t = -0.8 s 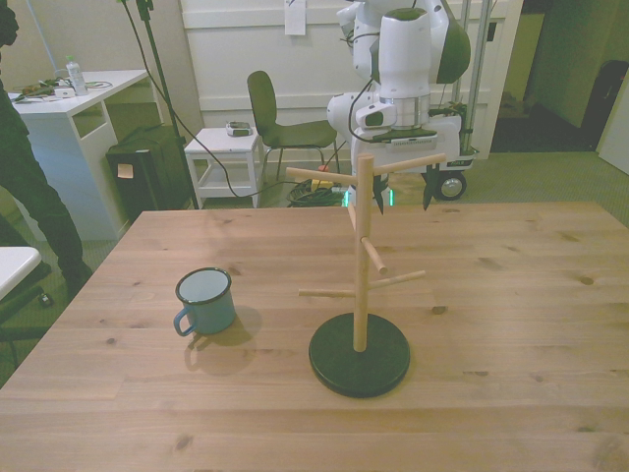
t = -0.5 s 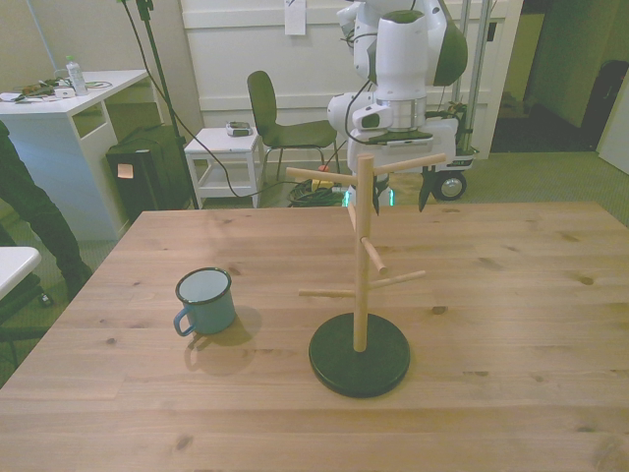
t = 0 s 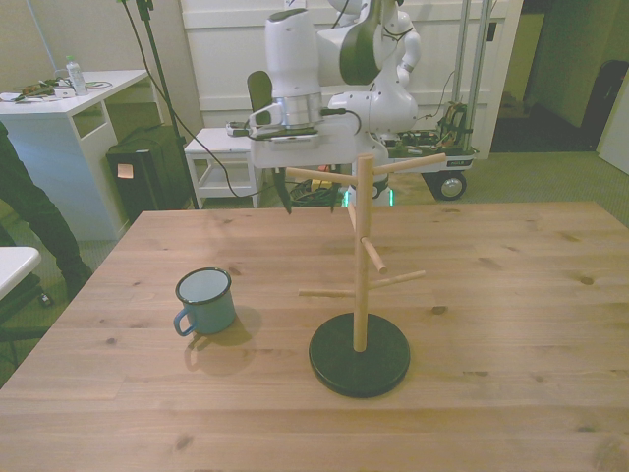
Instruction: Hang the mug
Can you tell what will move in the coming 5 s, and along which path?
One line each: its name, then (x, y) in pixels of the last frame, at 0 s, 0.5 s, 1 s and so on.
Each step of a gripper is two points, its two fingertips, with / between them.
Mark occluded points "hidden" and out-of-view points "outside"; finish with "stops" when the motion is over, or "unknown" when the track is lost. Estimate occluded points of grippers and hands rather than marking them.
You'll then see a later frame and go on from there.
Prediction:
blue enamel mug: (206, 301) (206, 301) (206, 301) (206, 301) (206, 301) (206, 301) (207, 301) (209, 300) (210, 300) (212, 300) (223, 288)
gripper: (309, 209)/(348, 207) (244, 223)/(282, 223) (191, 222)/(227, 223) (168, 228)/(205, 230) (158, 239)/(196, 242) (167, 255)/(205, 259) (176, 269)/(213, 273) (188, 284)/(225, 289) (199, 297)/(237, 303) (210, 293)/(235, 297) (221, 289)/(232, 290)

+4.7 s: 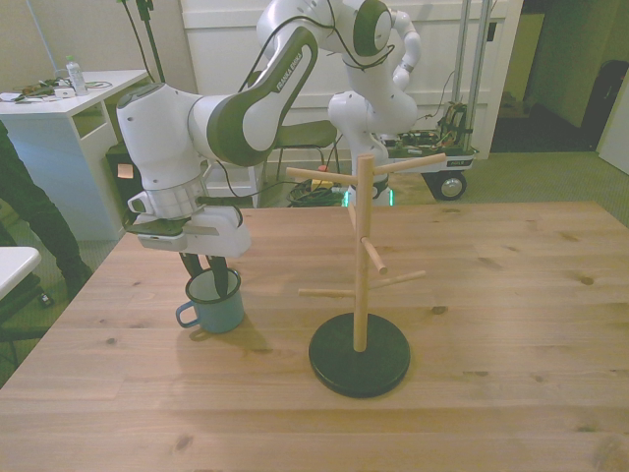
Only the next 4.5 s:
blue enamel mug: (213, 300) (230, 281) (246, 261) (261, 250) (270, 255) (286, 260) (309, 265) (334, 270) (338, 267) (339, 264)
wooden mug tree with dark base: (363, 280) (363, 280) (363, 280) (363, 280) (363, 280) (363, 280) (368, 281) (381, 281) (377, 277) (372, 274)
gripper: (216, 291)/(232, 293) (225, 289)/(230, 290) (237, 275)/(237, 275) (251, 251)/(251, 251) (250, 252)/(250, 252) (274, 262)/(274, 262) (292, 266)/(292, 266) (318, 270)/(318, 270) (323, 268)/(323, 268) (324, 265)/(324, 265)

